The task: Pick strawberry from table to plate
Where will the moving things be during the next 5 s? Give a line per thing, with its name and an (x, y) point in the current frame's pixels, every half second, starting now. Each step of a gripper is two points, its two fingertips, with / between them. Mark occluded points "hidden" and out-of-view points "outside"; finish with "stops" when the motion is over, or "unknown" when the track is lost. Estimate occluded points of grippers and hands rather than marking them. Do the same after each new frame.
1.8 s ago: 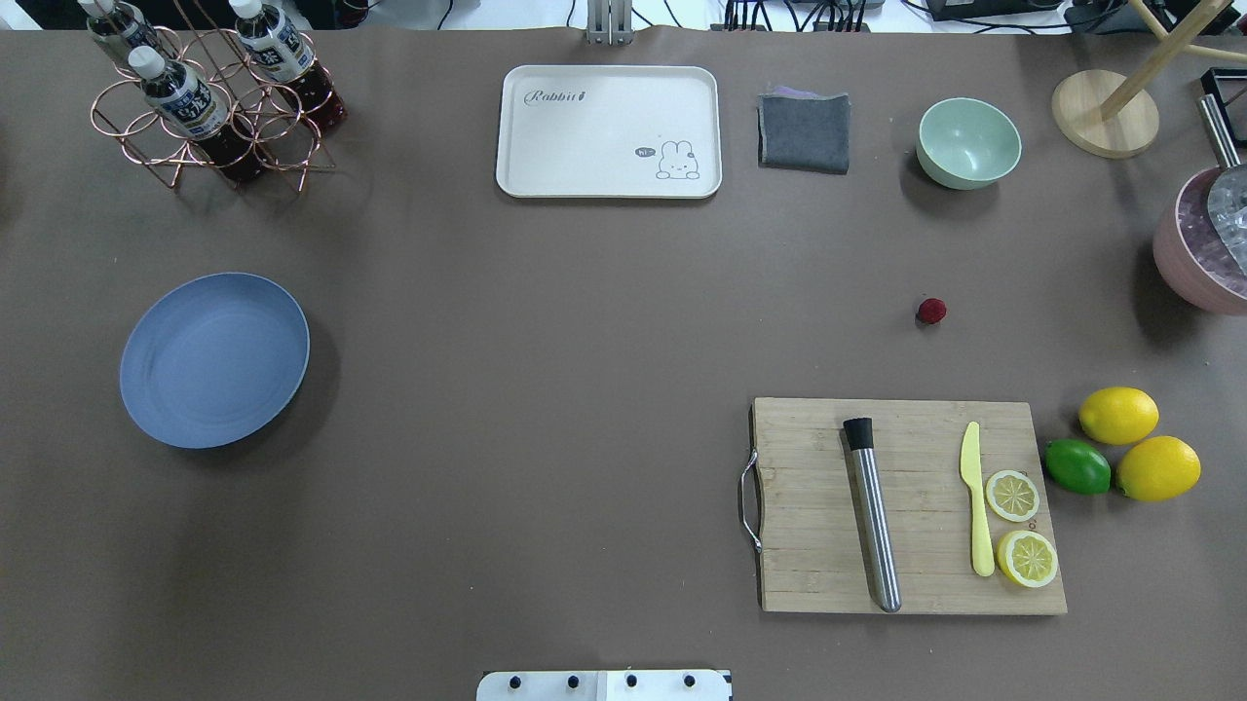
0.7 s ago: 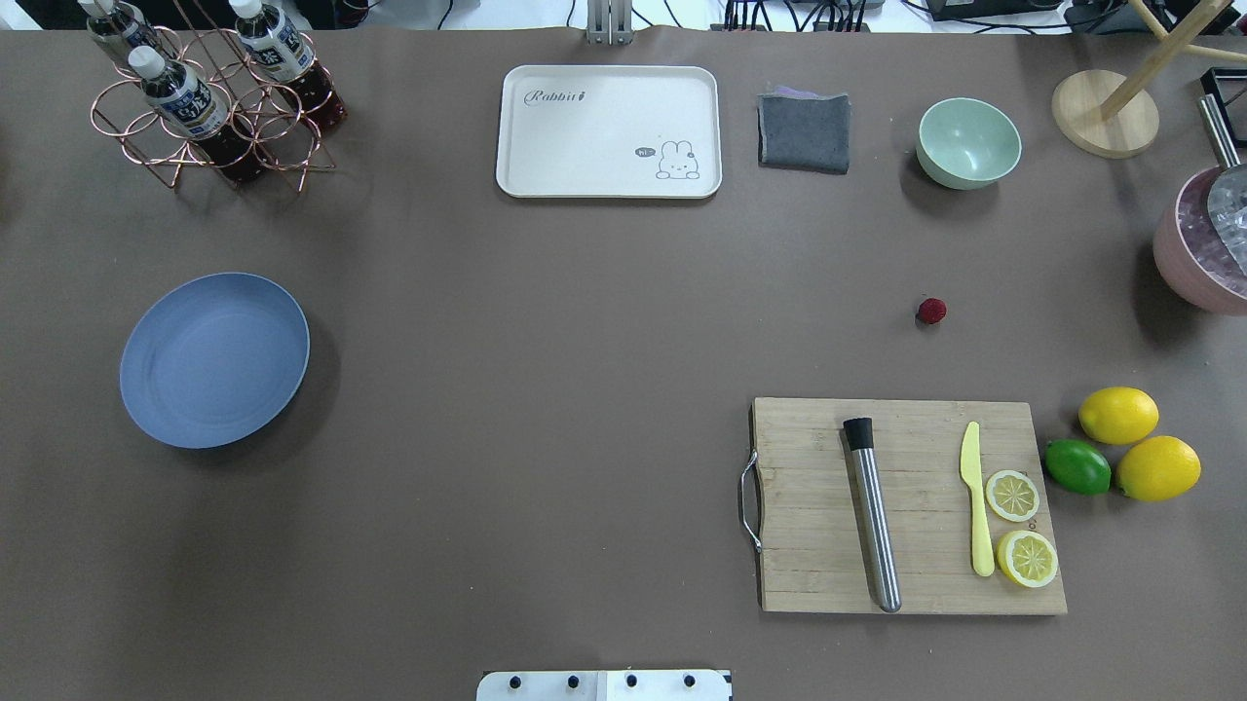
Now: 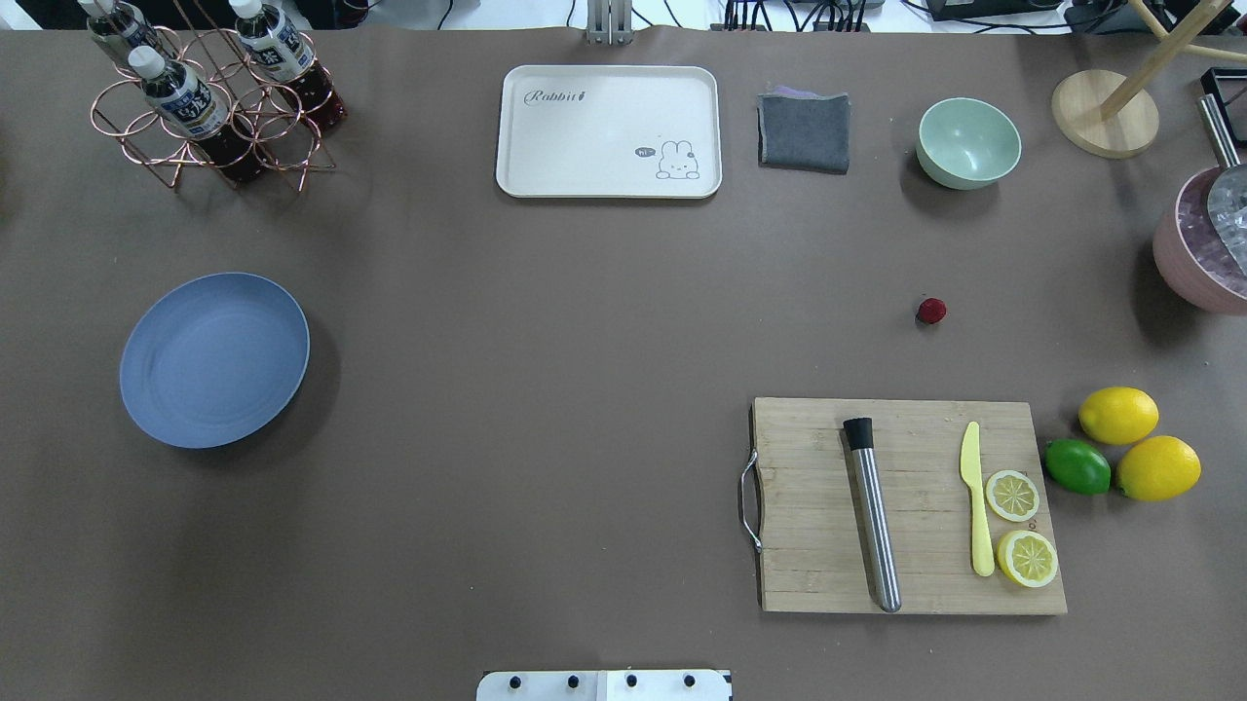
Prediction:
robot's left gripper: outside outside outside outside outside outside outside outside (42, 306)/(98, 317) (99, 348)/(151, 361) (125, 360)/(149, 366)
robot's right gripper: outside outside outside outside outside outside outside outside outside (1225, 208)/outside (1210, 206)/outside

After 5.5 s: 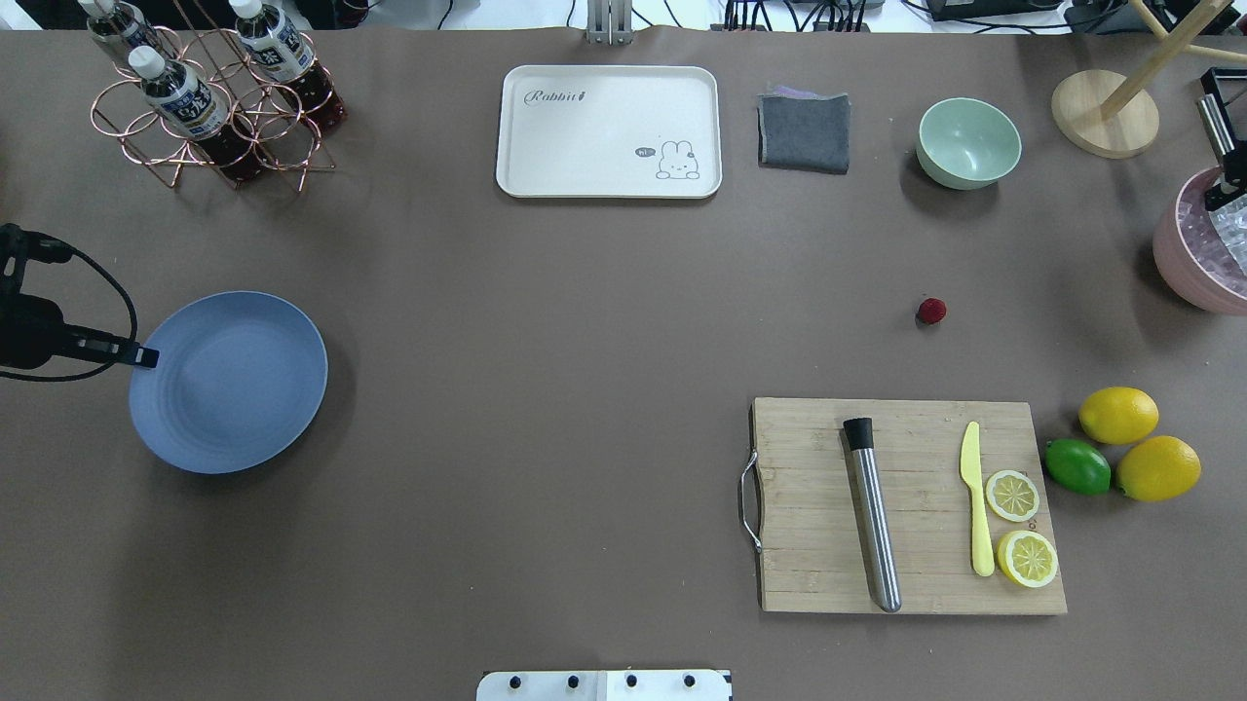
blue plate: (228, 382) (336, 316) (484, 342) (603, 379) (625, 415) (621, 415) (620, 412) (612, 415) stops
red strawberry: (931, 312) (931, 312) (931, 312) (931, 312) (931, 312) (931, 312) (931, 312) (931, 309) (926, 289) (874, 278) hidden
robot's left gripper: (150, 361)/(154, 362) (237, 312)/(239, 312) (394, 312)/(397, 311) (518, 381)/(521, 380) (534, 406)/(537, 406) (529, 406)/(533, 406) (529, 406)/(532, 406) (519, 401)/(524, 401) (462, 378)/(523, 374) (388, 313)/(456, 329) (279, 244)/(347, 270)
robot's right gripper: (1208, 206)/outside (1182, 215)/outside (1095, 242)/(1170, 257) (1003, 261)/(1077, 275) (927, 280)/(997, 294) (903, 300)/(972, 312) (906, 314)/(964, 324) (917, 318)/(940, 322) (915, 298)/(938, 302) (864, 275)/(889, 281) (721, 347)/(747, 353)

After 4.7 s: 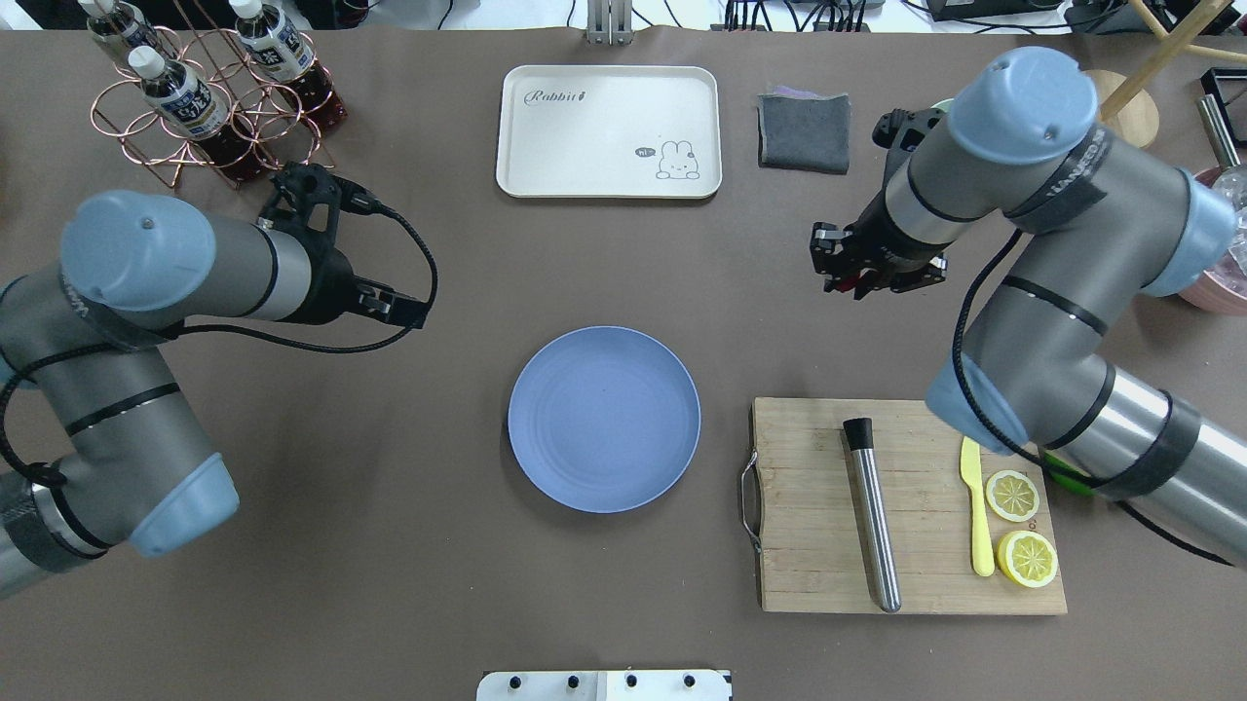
red strawberry: (844, 280) hidden hidden hidden hidden (604, 426) stops
robot's left gripper: (358, 288)/(425, 313) (245, 232)/(314, 255) (127, 242)/(196, 263) (46, 258)/(117, 281) (21, 257)/(93, 280) (7, 253)/(79, 273) outside/(4, 260) outside outside outside outside
robot's right gripper: (826, 287)/(851, 293) (677, 382)/(704, 388) (611, 427)/(637, 430) (597, 423)/(622, 426) (596, 434)/(620, 437) (573, 416)/(643, 425) (683, 352)/(764, 360) (995, 287)/(1078, 276) outside outside outside

